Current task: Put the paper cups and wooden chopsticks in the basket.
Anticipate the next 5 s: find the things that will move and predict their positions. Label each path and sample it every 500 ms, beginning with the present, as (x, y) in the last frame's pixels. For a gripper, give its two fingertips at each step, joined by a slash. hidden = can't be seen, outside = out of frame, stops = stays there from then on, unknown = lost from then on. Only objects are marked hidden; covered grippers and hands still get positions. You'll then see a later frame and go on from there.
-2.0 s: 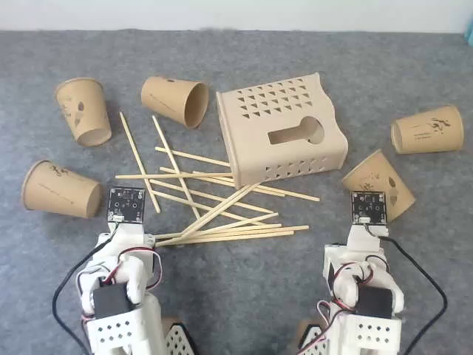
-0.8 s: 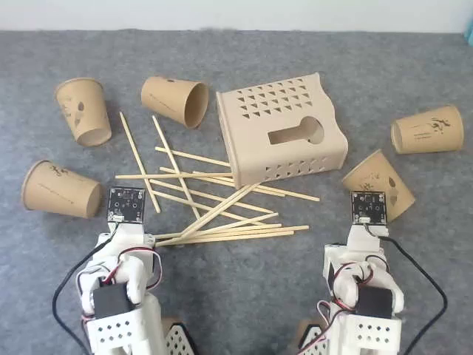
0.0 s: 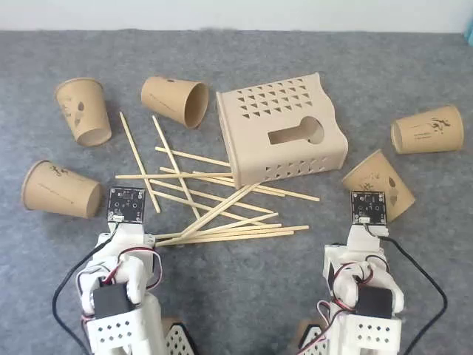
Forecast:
beige plastic basket: (281, 130) (281, 130) (281, 130) (281, 130) (281, 130) (281, 130) (281, 130) (281, 130) (279, 130) (269, 130) (273, 118)
wooden chopstick: (175, 176) (175, 176) (175, 176) (175, 176) (175, 176) (175, 176) (175, 176) (175, 176) (174, 176) (166, 177) (165, 177)
left gripper: (133, 260)/(140, 260) (133, 260)/(140, 260) (133, 260)/(140, 260) (134, 260)/(142, 260) (124, 253)/(131, 253) (109, 220)/(117, 220) (120, 213)/(127, 211) stops
right gripper: (349, 266)/(356, 267) (349, 266)/(356, 267) (349, 266)/(356, 267) (353, 266)/(360, 267) (367, 253)/(375, 255) (374, 212)/(381, 213) (389, 159)/(404, 161) (358, 106)/(381, 109) (327, 114)/(347, 114) (317, 121)/(328, 121) (319, 104)/(327, 103)

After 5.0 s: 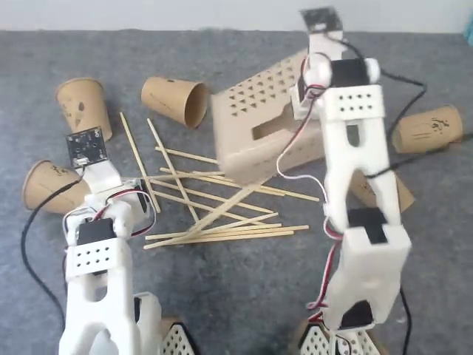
beige plastic basket: (273, 118) (309, 93) (314, 80) (299, 75) (293, 72) (293, 72) (293, 72) (287, 83) (283, 90) (285, 115) (292, 129)
wooden chopstick: (165, 177) (176, 175) (181, 174) stops
wooden chopstick: (236, 197) (245, 203) (248, 205) (248, 205) (248, 205) (248, 205) (248, 205) (248, 205) (248, 205) (249, 208) (251, 211)
wooden chopstick: (236, 201) (245, 208) (248, 211) (248, 211) (248, 211) (248, 211) (248, 211) (248, 211) (248, 211) (251, 215) (253, 218)
right gripper: (319, 104)/(327, 103) (339, 90)/(346, 87) (335, 85)/(344, 78) (315, 85)/(330, 74) (312, 63)/(341, 74) (323, 70)/(349, 87) (324, 81)/(344, 95) (333, 84)/(344, 91) (338, 88)/(345, 89) (337, 91)/(344, 92) (342, 99)/(350, 100)

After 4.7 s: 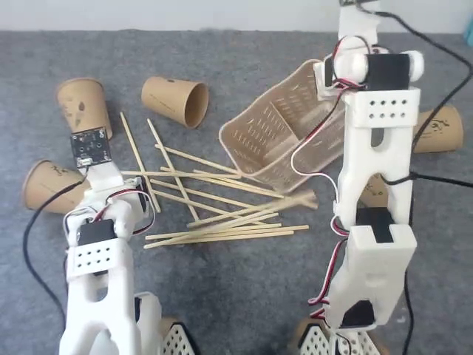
beige plastic basket: (287, 128) (296, 130) (300, 131) (285, 130) (274, 130) stops
brown paper cup: (379, 185) (379, 185) (379, 185) (379, 185) (379, 185) (379, 185) (379, 185) (375, 181) (370, 180) (376, 185) (395, 200)
right gripper: (336, 92)/(344, 93) (347, 103)/(354, 104) (352, 111)/(359, 112) (338, 110)/(345, 112) (324, 110)/(337, 113) (332, 119)/(353, 123) (367, 147)/(388, 152) (375, 165)/(394, 171) (360, 156)/(377, 163) (360, 157)/(377, 164) (376, 176)/(389, 180)

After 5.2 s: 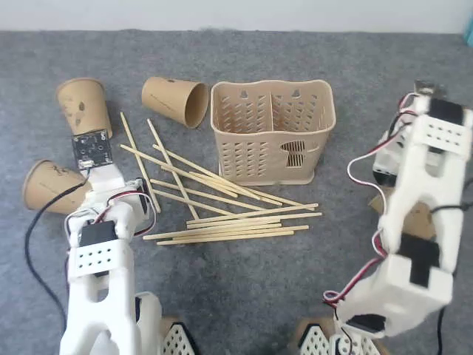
brown paper cup: (406, 209) (407, 211) (407, 211) (435, 230) (463, 260) (472, 267) (472, 263) (467, 256) (456, 205) (395, 131) (329, 91)
right gripper: (386, 188)/(398, 191) (406, 186)/(415, 190) (392, 185)/(400, 188) (427, 203)/(435, 207) outside outside outside outside (472, 182)/(472, 186) (418, 145)/(422, 149) (355, 108)/(361, 111)

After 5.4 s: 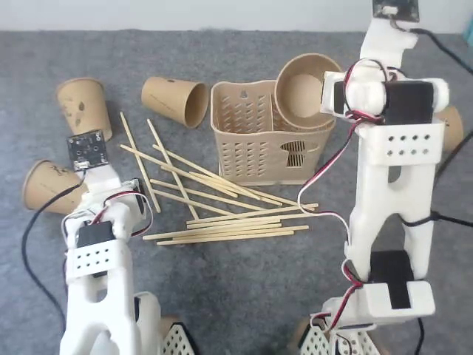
brown paper cup: (308, 95) (305, 103) (302, 111) (301, 116) stops
brown paper cup: (61, 190) (61, 190) (61, 190) (61, 190) (61, 190) (63, 190) (65, 191) (74, 191) (95, 193) (118, 205) (102, 217)
left gripper: (117, 217)/(125, 215) (117, 217)/(125, 215) (117, 217)/(125, 215) (105, 217)/(113, 214) (80, 210)/(88, 205) (62, 195)/(70, 190) (45, 180)/(51, 175) (47, 170)/(52, 164) (82, 174)/(86, 169) (109, 213)/(115, 210) (91, 233)/(98, 230)
right gripper: (333, 108)/(341, 110) (340, 105)/(353, 108) (346, 102)/(365, 107) (366, 134)/(385, 139) (388, 195)/(400, 197) (382, 215)/(393, 218) (375, 235)/(386, 238) (372, 248)/(381, 250) (372, 248)/(382, 250) stops

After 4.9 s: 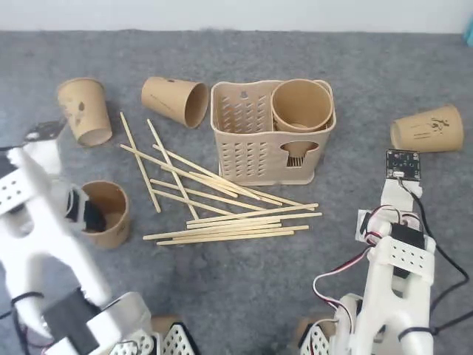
brown paper cup: (103, 214) (97, 231) (85, 211) (98, 157) (176, 101) (254, 79) (310, 71) (314, 88) (301, 96) (300, 101) (300, 110)
left gripper: (98, 232)/(104, 229) (67, 238)/(72, 235) (58, 219)/(64, 215) (80, 179)/(87, 175) (149, 133)/(157, 129) (224, 106)/(232, 102) (277, 94)/(285, 90) (282, 107)/(290, 103) (267, 116)/(279, 109) (247, 105)/(270, 91) (225, 92)/(259, 71)
right gripper: (376, 248)/(386, 250) (376, 248)/(386, 250) (379, 249)/(388, 251) (379, 249)/(389, 252) (378, 250)/(388, 252) (379, 249)/(389, 252) (379, 249)/(389, 251) (379, 248)/(389, 251) (379, 248)/(389, 251) (382, 250)/(391, 252) (385, 251)/(395, 254)

